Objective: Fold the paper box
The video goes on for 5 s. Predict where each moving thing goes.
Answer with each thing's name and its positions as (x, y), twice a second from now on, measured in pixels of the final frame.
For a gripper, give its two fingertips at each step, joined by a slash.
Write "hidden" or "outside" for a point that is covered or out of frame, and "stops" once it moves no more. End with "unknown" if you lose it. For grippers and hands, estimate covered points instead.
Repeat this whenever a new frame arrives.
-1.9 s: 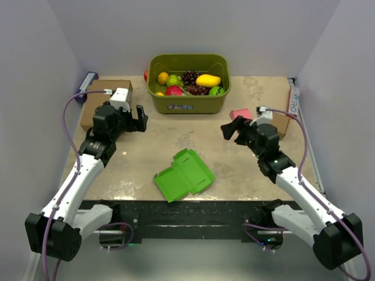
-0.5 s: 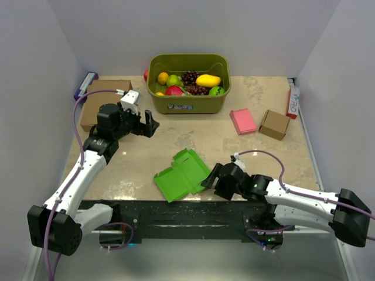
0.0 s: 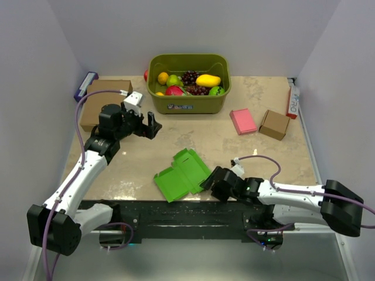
green paper box: (184, 175) (184, 175) (179, 156) (178, 136) (175, 134) (174, 137) (175, 135) (175, 129) (178, 134) (181, 143) (182, 147)
robot's left gripper: (144, 118)/(161, 125) (151, 118)/(166, 128) (158, 119)/(171, 130) (143, 112)/(157, 119) (140, 108)/(155, 117) (147, 112)/(157, 120) (155, 118)/(155, 119) (154, 119)/(154, 119) (160, 126)/(160, 126) (166, 132)/(166, 132) (169, 135)/(169, 135)
robot's right gripper: (201, 185)/(211, 193) (204, 183)/(208, 186) (202, 155)/(202, 155) (196, 129)/(196, 129) (197, 123)/(197, 123) (198, 127)/(198, 127) (199, 126)/(199, 126) (202, 119)/(217, 117) (191, 127)/(201, 134) (190, 127)/(196, 139) (193, 125)/(198, 138)

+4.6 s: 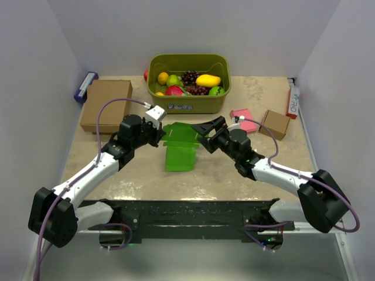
green paper box: (181, 146) (183, 147) (184, 148) (185, 149) (187, 148) (191, 144) (195, 144) (196, 146) stops
robot's left gripper: (165, 132)/(165, 132) (170, 135)/(170, 135) (172, 136)/(172, 136) (171, 136)/(171, 136) (172, 137)/(172, 137) (175, 139)/(175, 139) (171, 132)/(180, 143) (176, 134)/(184, 145) (175, 134)/(183, 145) (176, 133)/(184, 143) (180, 138)/(186, 148)
robot's right gripper: (192, 125)/(198, 137) (192, 126)/(197, 139) (192, 126)/(195, 135) (192, 127)/(193, 130) (191, 129)/(191, 132) (194, 128)/(194, 129) (195, 132)/(195, 132) (193, 134)/(193, 134) stops

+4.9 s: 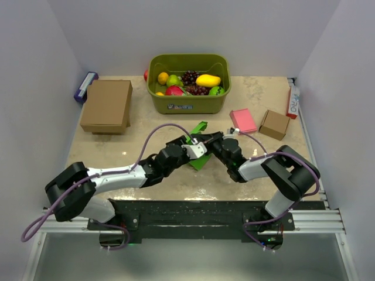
robot's left gripper: (180, 139)/(187, 148) (180, 135)/(186, 143) (175, 130)/(191, 145) (146, 143)/(164, 146) (156, 156)/(171, 160) (163, 153)/(175, 157) (167, 149)/(177, 153) (166, 155)/(175, 158) (169, 151)/(176, 153) stops

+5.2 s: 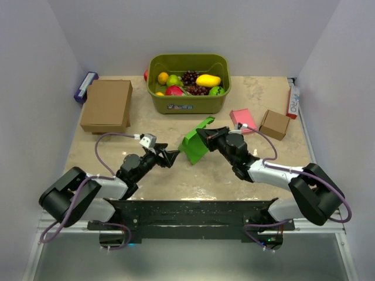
green paper box: (195, 142) (195, 142) (193, 139) (195, 141) (197, 143) (199, 148) (198, 152) (199, 154) (201, 154) (202, 154) (205, 153)
robot's left gripper: (168, 144)/(179, 150) (170, 141)/(186, 147) (169, 140)/(184, 146) (173, 140)/(183, 144) (176, 142)/(181, 144) (176, 141)/(181, 143) (176, 147)/(180, 149) (176, 150)/(180, 151) (177, 152)/(180, 154) stops
robot's right gripper: (197, 130)/(197, 130) (195, 131)/(195, 131) (195, 131)/(195, 131) (195, 131)/(195, 131) (195, 131)/(195, 131) (195, 129)/(198, 136) (189, 143)/(201, 146) (183, 162)/(196, 158) (178, 162)/(188, 158) (179, 161)/(187, 158) (181, 160)/(186, 159)

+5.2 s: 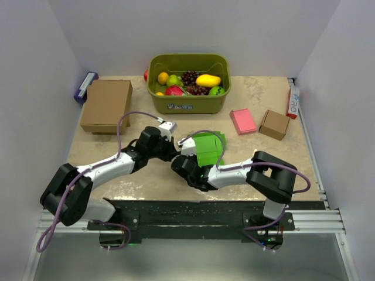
green paper box: (206, 152) (206, 151) (204, 152) (204, 154) (204, 158) (204, 158) (202, 158) (200, 157) stops
robot's left gripper: (177, 153)/(177, 153) (176, 146)/(183, 149) (176, 147)/(189, 149) (181, 147)/(187, 148) (184, 147)/(184, 147) (180, 149)/(180, 149) (179, 148)/(179, 148) (177, 148)/(177, 148) stops
robot's right gripper: (183, 159)/(187, 158) (184, 151)/(193, 150) (195, 147)/(206, 147) (196, 152)/(208, 150) (184, 156)/(196, 153) (183, 158)/(192, 156) (181, 157)/(190, 154) (181, 157)/(189, 155) (183, 156)/(187, 155) (187, 154)/(190, 154) (190, 157)/(194, 157)

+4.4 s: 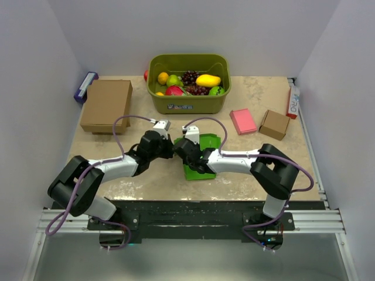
green paper box: (199, 156) (198, 157) (197, 158) (193, 162) (190, 164) (189, 164) (190, 164) (192, 162) (195, 160) stops
robot's left gripper: (176, 148)/(176, 148) (176, 148)/(176, 148) (175, 148)/(175, 148) (170, 151)/(170, 151) (169, 152)/(169, 152) (167, 154)/(167, 154) (167, 153)/(167, 153) (167, 155)/(167, 155) (165, 152)/(175, 157) (158, 154)/(172, 159) (157, 164)/(169, 167)
robot's right gripper: (187, 154)/(190, 154) (190, 156)/(193, 156) (189, 157)/(198, 156) (180, 140)/(195, 145) (181, 139)/(191, 149) (191, 137)/(199, 149) (190, 141)/(196, 150) (189, 143)/(191, 145) (190, 145)/(191, 145) stops

